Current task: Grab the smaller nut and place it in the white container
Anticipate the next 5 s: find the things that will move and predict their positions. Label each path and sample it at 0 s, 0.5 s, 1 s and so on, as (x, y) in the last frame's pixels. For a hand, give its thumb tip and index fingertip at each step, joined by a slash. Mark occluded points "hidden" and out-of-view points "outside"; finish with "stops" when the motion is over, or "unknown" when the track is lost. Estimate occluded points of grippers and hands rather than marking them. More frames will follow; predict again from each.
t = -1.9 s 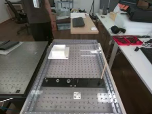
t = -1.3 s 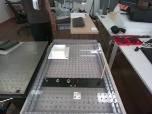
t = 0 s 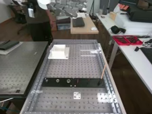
five-fingered robot hand: (76, 17)/(85, 9) (65, 27)/(75, 20) (58, 41)/(68, 33) (54, 56)/(63, 48) (50, 71)/(60, 63) (51, 77)/(60, 69) (53, 83)/(61, 75) (53, 86)/(61, 78) (54, 87)/(61, 81) (55, 88)/(61, 82) (54, 89)/(60, 84)
human hand in black glove on the left: outside outside outside outside (26, 15)/(32, 12) (27, 19)/(32, 16) (28, 22)/(32, 20) (28, 24)/(32, 21) (28, 26)/(33, 22) stops
bare human hand on the right: (51, 24)/(52, 27) outside outside outside (37, 28)/(40, 30) (36, 28)/(39, 30) stops

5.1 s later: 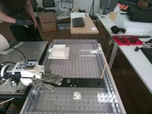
five-fingered robot hand: (54, 90)/(60, 84) (54, 90)/(61, 84) (55, 91)/(61, 85) (55, 91)/(62, 86) stops

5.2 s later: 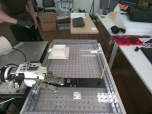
five-fingered robot hand: (57, 90)/(63, 84) (59, 81)/(65, 75) (62, 71)/(67, 66) (69, 54)/(71, 50) (73, 47)/(74, 44) (73, 45)/(74, 41) (74, 44)/(74, 41) (74, 44)/(75, 40) (76, 43)/(80, 37) (79, 42)/(87, 34) (81, 41)/(92, 32)
human hand in black glove on the left: (29, 28)/(35, 24) (31, 23)/(36, 19) (32, 19)/(38, 14) (37, 17)/(43, 12) (40, 15)/(46, 11) (40, 14)/(46, 10) (40, 14)/(46, 10) (39, 13)/(45, 8) (37, 10)/(43, 5) outside outside
bare human hand on the right: (36, 29)/(39, 30) (36, 29)/(39, 30) (36, 29)/(39, 30) (37, 29)/(39, 30) outside outside outside outside (56, 25)/(61, 25) (72, 22)/(79, 22) outside

